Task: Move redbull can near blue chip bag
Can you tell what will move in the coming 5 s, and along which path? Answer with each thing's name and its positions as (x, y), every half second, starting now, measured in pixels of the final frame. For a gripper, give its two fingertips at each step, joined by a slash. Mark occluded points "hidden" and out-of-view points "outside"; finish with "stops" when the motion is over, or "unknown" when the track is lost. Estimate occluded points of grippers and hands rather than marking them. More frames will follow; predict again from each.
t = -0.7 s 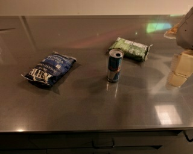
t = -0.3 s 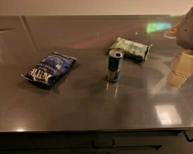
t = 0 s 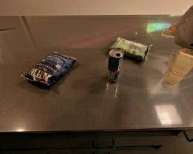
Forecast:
Red Bull can: (115, 66) (115, 66) (115, 66) (115, 66) (115, 66) (115, 66) (114, 66) (111, 65) (101, 62) (88, 61) (78, 61)
robot gripper: (165, 86)/(162, 35) (154, 83)/(152, 35) (142, 81)/(139, 39) (132, 80)/(128, 42) (125, 79)/(122, 43) (120, 77)/(116, 45) (115, 72)/(113, 52) (110, 68)/(109, 55) (99, 65)/(99, 52) (86, 63)/(86, 51) (76, 63)/(77, 51)

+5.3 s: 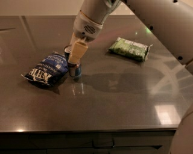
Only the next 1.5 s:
Red Bull can: (73, 62) (72, 63) (70, 64) (70, 65)
robot gripper: (71, 63)/(72, 51) (71, 66)/(71, 46) (71, 68)/(70, 42) (71, 70)/(69, 40)

